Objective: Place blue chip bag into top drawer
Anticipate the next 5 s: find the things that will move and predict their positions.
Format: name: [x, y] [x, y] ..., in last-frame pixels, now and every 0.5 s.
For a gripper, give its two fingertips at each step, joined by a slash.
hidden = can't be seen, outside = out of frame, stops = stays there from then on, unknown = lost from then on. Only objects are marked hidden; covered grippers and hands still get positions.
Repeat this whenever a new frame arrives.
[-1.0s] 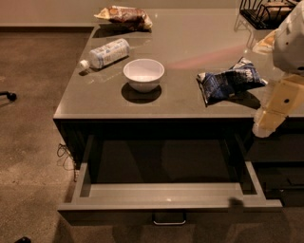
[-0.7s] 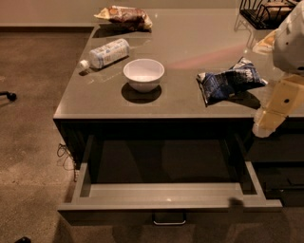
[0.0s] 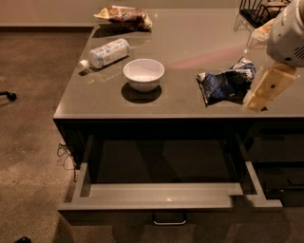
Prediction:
blue chip bag: [230, 83] [230, 83] [230, 83] [230, 83] [230, 83] [230, 83] [229, 83] [226, 73] [224, 76] [221, 95] [212, 128]
robot gripper with yellow fingers: [248, 108]/[253, 35] [236, 103]/[245, 34] [227, 103]/[237, 41] [225, 102]/[236, 47] [223, 93]/[229, 60] [221, 83]/[222, 70] [218, 75]/[219, 70] [215, 66]/[217, 57] [214, 68]/[216, 59] [211, 87]/[213, 77] [201, 120]/[203, 110]

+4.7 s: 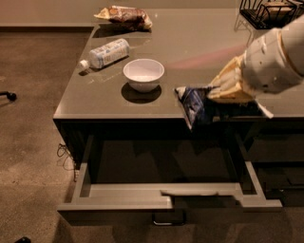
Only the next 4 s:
blue chip bag: [219, 105] [208, 140] [200, 154] [196, 157] [196, 156] [199, 170] [200, 176] stops
robot gripper with yellow fingers: [209, 96]/[211, 86] [198, 131]/[199, 122] [190, 146]/[191, 137] [185, 150]/[186, 141] [185, 149]/[186, 140] [182, 159]/[185, 133] [184, 177]/[190, 117] [193, 180]/[202, 105] [214, 166]/[226, 96]

